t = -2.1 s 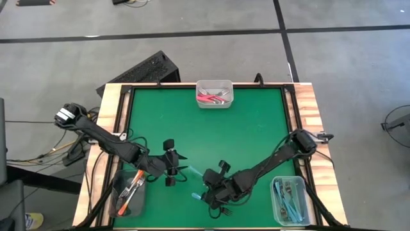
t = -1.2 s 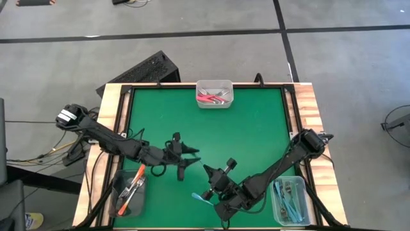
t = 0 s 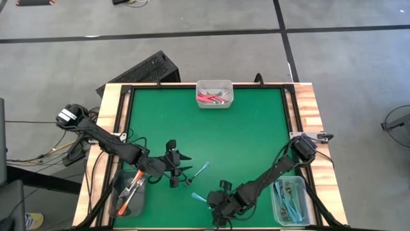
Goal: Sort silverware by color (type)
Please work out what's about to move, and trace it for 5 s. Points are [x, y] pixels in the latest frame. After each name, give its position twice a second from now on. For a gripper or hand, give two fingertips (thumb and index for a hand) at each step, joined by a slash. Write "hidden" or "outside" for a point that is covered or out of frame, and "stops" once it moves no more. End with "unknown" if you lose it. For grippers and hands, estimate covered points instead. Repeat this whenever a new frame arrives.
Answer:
blue-handled fork: [211, 204] [227, 195] [242, 186] [280, 192] [285, 198] [285, 198] [285, 198] [285, 198] [285, 198] hidden hidden
robot's left gripper: [191, 159]/[192, 166] [191, 158]/[192, 165] [190, 155]/[192, 162] [190, 155]/[191, 161] [190, 154]/[192, 161] [190, 155]/[192, 161] [183, 156]/[184, 163] [181, 153]/[183, 160] [181, 151]/[183, 157] stops
robot's right gripper: [212, 208]/[213, 201] [213, 206]/[215, 201] [238, 188]/[239, 188] [289, 196]/[290, 196] [281, 200]/[287, 195] [217, 190]/[220, 182] [198, 180]/[197, 172] [197, 179]/[196, 172] [201, 175]/[201, 175] [240, 179]/[240, 179] [288, 196]/[289, 195]

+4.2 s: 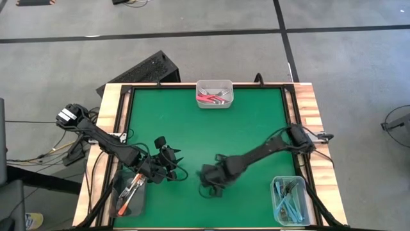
robot's left gripper: [181, 151]/[183, 157] [181, 149]/[184, 155] [183, 149]/[186, 155] [182, 143]/[185, 150] [171, 136]/[174, 142] [161, 128]/[162, 130] [165, 137]/[165, 138] [157, 132]/[157, 132] [155, 133]/[155, 133] [158, 139]/[158, 139] [158, 138]/[158, 138]
robot's right gripper: [212, 177]/[212, 177] [266, 185]/[266, 185] [291, 202]/[295, 200] [256, 183]/[262, 176] [212, 168]/[213, 162] [202, 144]/[202, 139] [235, 133]/[235, 128] [252, 136]/[252, 132] [258, 142]/[257, 139] stops

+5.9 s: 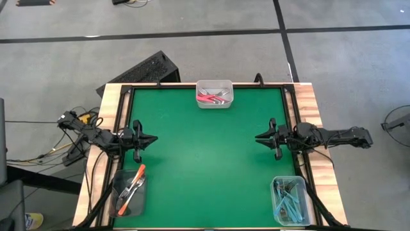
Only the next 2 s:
human hand: outside outside [0, 230]/[2, 224] [0, 228]/[10, 218] [0, 229]/[10, 219]

